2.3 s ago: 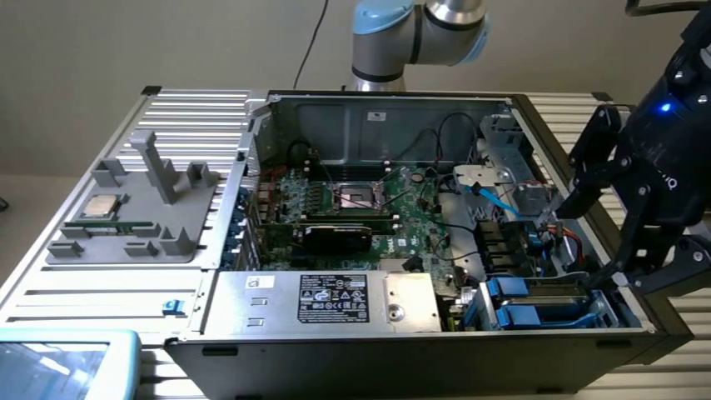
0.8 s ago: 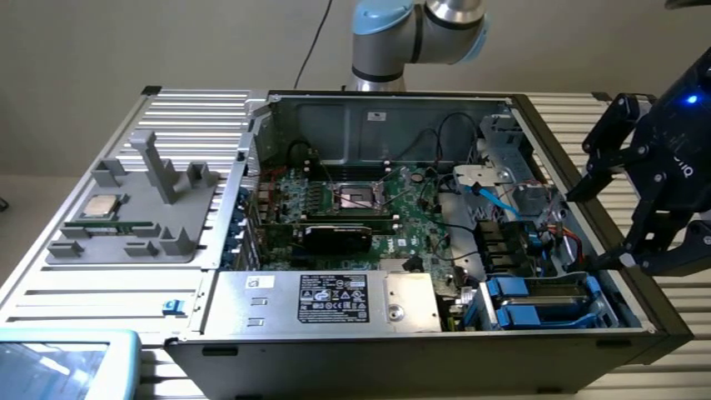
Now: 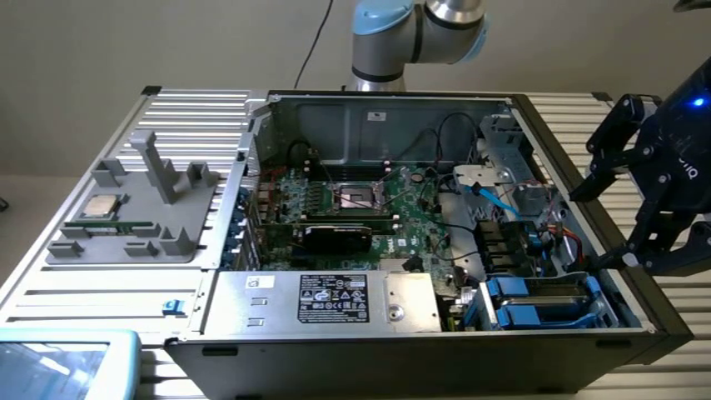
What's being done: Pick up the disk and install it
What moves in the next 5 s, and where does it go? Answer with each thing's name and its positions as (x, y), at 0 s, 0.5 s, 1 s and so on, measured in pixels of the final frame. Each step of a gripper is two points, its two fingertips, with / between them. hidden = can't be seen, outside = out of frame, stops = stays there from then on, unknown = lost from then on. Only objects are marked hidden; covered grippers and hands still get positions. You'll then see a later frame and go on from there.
gripper: (606, 264)/(580, 202) (608, 264)/(581, 202) (608, 263)/(581, 202) (609, 264)/(583, 202) (609, 266)/(583, 205) (604, 269)/(580, 209) (598, 271)/(576, 212) (591, 272)/(571, 215) (584, 273)/(567, 217) stops

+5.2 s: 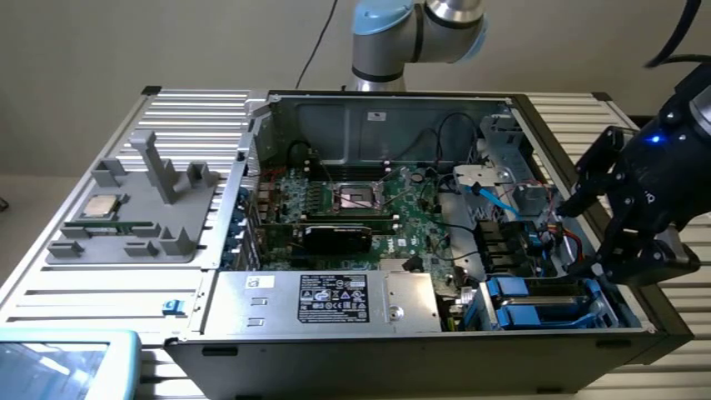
gripper: (580, 273)/(566, 217) (575, 273)/(562, 217) (572, 274)/(561, 219) (568, 274)/(560, 222) (564, 271)/(559, 225) (562, 269)/(558, 226) (560, 266)/(557, 229) (559, 262)/(557, 232) stops

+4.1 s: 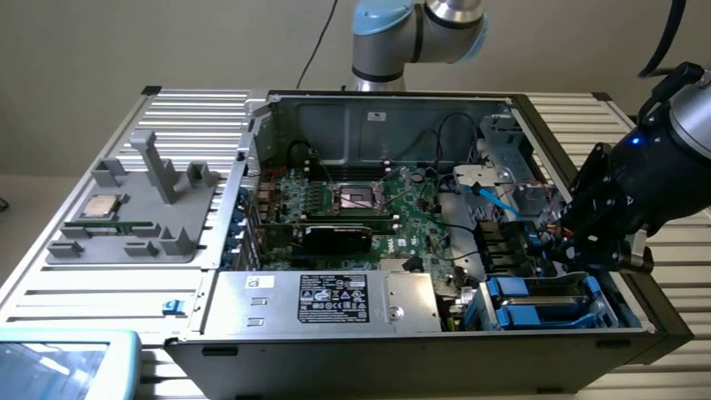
gripper: (559, 261)/(557, 234) (558, 259)/(557, 237) (559, 259)/(557, 237) (560, 259)/(558, 237) (559, 259)/(557, 237) (558, 259)/(556, 236) (557, 264)/(554, 241) (560, 271)/(557, 248) (562, 275)/(558, 252) (565, 280)/(560, 250) (570, 278)/(564, 246)

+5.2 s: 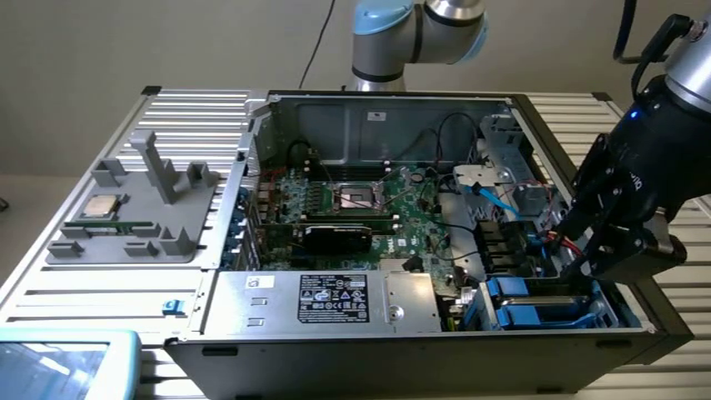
gripper: (573, 280)/(565, 239) (576, 283)/(566, 233) (582, 279)/(571, 228) (590, 273)/(577, 221) (594, 270)/(581, 218) (594, 270)/(581, 218) (594, 270)/(581, 218) (593, 270)/(581, 218) (589, 273)/(577, 220) (593, 280)/(578, 225) (595, 281)/(578, 226)

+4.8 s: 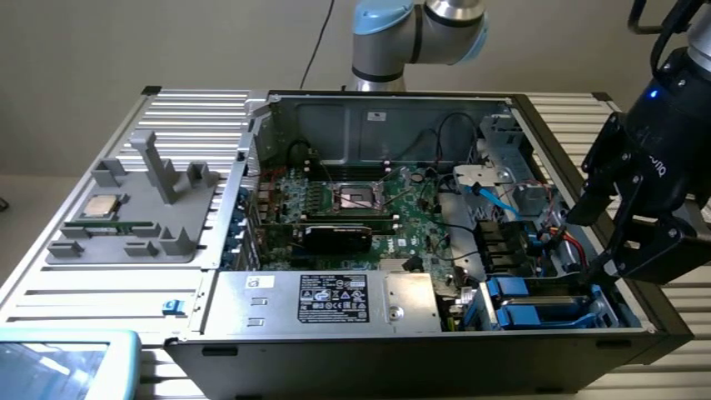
gripper: (594, 281)/(578, 226) (598, 282)/(579, 227) (604, 282)/(580, 226) (609, 280)/(579, 224) (611, 278)/(577, 221) (608, 273)/(575, 216) (609, 277)/(578, 217) (610, 278)/(580, 217) (608, 283)/(578, 220) stops

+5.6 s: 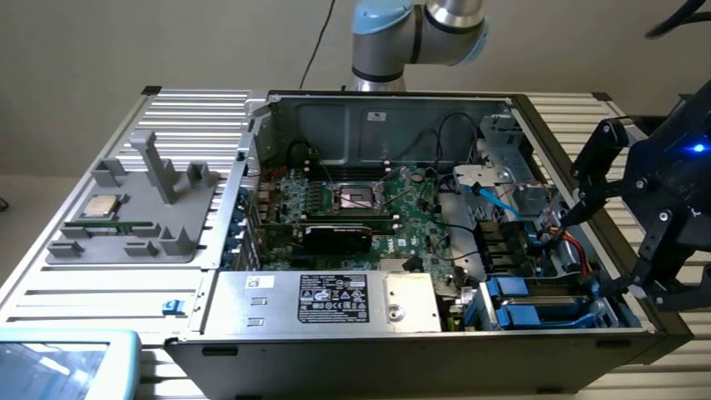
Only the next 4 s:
gripper: (610, 290)/(572, 226) (609, 290)/(566, 228) (606, 292)/(559, 232) (607, 297)/(551, 232) (606, 296)/(551, 234) (595, 289)/(555, 244) (595, 294)/(561, 254) (600, 305)/(571, 272) (610, 318)/(580, 283)

